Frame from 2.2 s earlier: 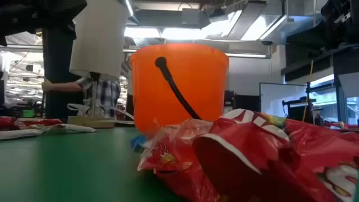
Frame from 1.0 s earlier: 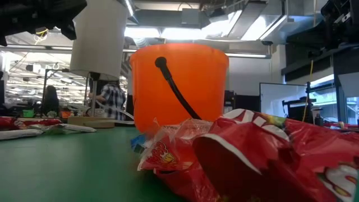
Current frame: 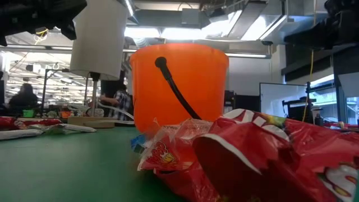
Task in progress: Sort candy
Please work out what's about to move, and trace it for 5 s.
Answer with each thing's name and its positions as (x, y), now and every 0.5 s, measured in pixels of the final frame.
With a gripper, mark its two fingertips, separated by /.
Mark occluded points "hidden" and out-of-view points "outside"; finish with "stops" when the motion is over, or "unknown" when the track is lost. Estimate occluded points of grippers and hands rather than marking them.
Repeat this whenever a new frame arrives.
small red candy packet: hidden hidden hidden hidden hidden hidden hidden hidden hidden (248, 70) (235, 38)
robot's right gripper: (284, 41)/(284, 41) (287, 28)/(287, 28) outside (278, 16)/(278, 17) (273, 67)/(273, 67) (272, 108)/(278, 106) (271, 124)/(279, 123) (273, 129)/(277, 128) (270, 114)/(270, 114) (247, 69)/(247, 70) (237, 30)/(236, 31)

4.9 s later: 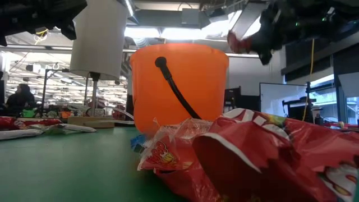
small red candy packet: (238, 43) (220, 18) hidden hidden hidden hidden hidden hidden hidden hidden hidden
robot's left gripper: (85, 2)/(85, 2) (85, 2)/(85, 2) (85, 2)/(85, 2) (85, 2)/(85, 2) (85, 2)/(85, 2) (85, 1)/(85, 1) (91, 8)/(91, 8) (107, 5)/(107, 5) outside (136, 17)/(135, 11) (137, 18)/(136, 11)
robot's right gripper: (237, 42)/(237, 43) (221, 12)/(220, 14) (198, 42)/(198, 43) (197, 37)/(196, 45) (226, 33)/(226, 39) (256, 56)/(260, 59) (270, 98)/(277, 97) (264, 118)/(270, 116) (265, 125)/(272, 126) (267, 129)/(274, 130) (269, 129)/(272, 129)

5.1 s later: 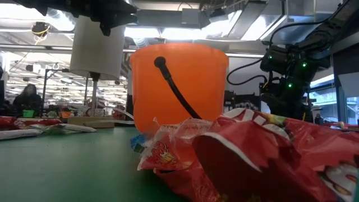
white Hershey's bar: hidden hidden (236, 66) (223, 25) (202, 22) (202, 21) (203, 21) (201, 20) hidden hidden hidden
robot's left gripper: (137, 18)/(136, 11) (137, 18)/(136, 11) (148, 21)/(147, 13) (167, 11)/(167, 7) (189, 6)/(189, 4) (186, 14)/(186, 14) (186, 13)/(186, 12) (185, 13)/(185, 13) outside outside outside
robot's right gripper: (269, 129)/(271, 129) (264, 118)/(265, 118) (237, 60)/(237, 60) (226, 24)/(226, 24) (208, 19)/(208, 19) (209, 19)/(209, 19) (209, 19)/(209, 19) (209, 16)/(209, 19) (223, 6)/(219, 18) (228, 6)/(225, 17) (229, 9)/(225, 19)

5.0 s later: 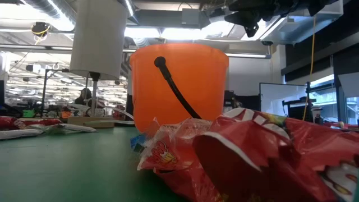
red candy packet with white lettering: (43, 122) (43, 122) (43, 122) (43, 122) (43, 122) (42, 123) (43, 123) (47, 123) (47, 123) (47, 123) (57, 113)
robot's left gripper: outside outside outside (46, 38)/(44, 35) (49, 96)/(50, 94) (51, 117)/(56, 117) (49, 124)/(52, 124) (68, 110)/(68, 110) (71, 94)/(72, 94) (45, 128)/(52, 128) (51, 127)/(52, 127)
robot's right gripper: (229, 9)/(225, 19) (228, 7)/(225, 17) (229, 7)/(225, 17) (229, 8)/(225, 17) (229, 15)/(226, 24) (229, 21)/(226, 29) stops

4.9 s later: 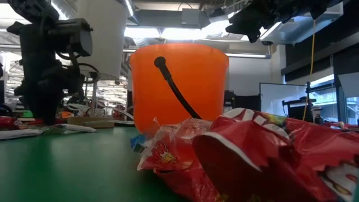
red candy packet with white lettering: (47, 122) (95, 78) (130, 59) (165, 40) (178, 32) (178, 32) hidden hidden hidden hidden hidden
robot's left gripper: (47, 129)/(49, 129) (97, 81)/(97, 81) (164, 14)/(164, 14) (179, 36)/(179, 36) (179, 37)/(179, 35) (178, 39)/(180, 33) (177, 43)/(181, 30) (122, 44)/(126, 32) (54, 77)/(54, 75) (10, 109)/(6, 112) outside
robot's right gripper: (229, 22)/(226, 30) (229, 22)/(226, 31) (229, 26)/(227, 34) (230, 28)/(229, 35) (232, 31)/(231, 38) stops

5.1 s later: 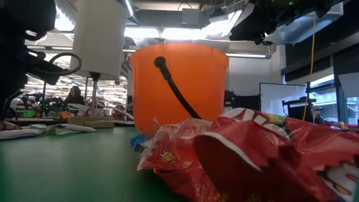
shiny red candy packet: (7, 126) (9, 123) (33, 97) (65, 61) (179, 3) (185, 22) (188, 34) (188, 35) (187, 40) hidden hidden
robot's left gripper: outside outside (20, 104)/(20, 104) (120, 8)/(120, 7) outside (192, 18)/(192, 18) (189, 35)/(189, 35) (187, 41)/(188, 36) (186, 48)/(187, 35) (177, 60)/(180, 46) (176, 43)/(176, 29)
robot's right gripper: (231, 32)/(230, 39) (228, 39)/(227, 45) (226, 41)/(225, 47) (225, 38)/(224, 44) (224, 36)/(223, 42) (224, 36)/(223, 42) (224, 35)/(223, 42) (224, 35)/(223, 42) (223, 37)/(223, 43) stops

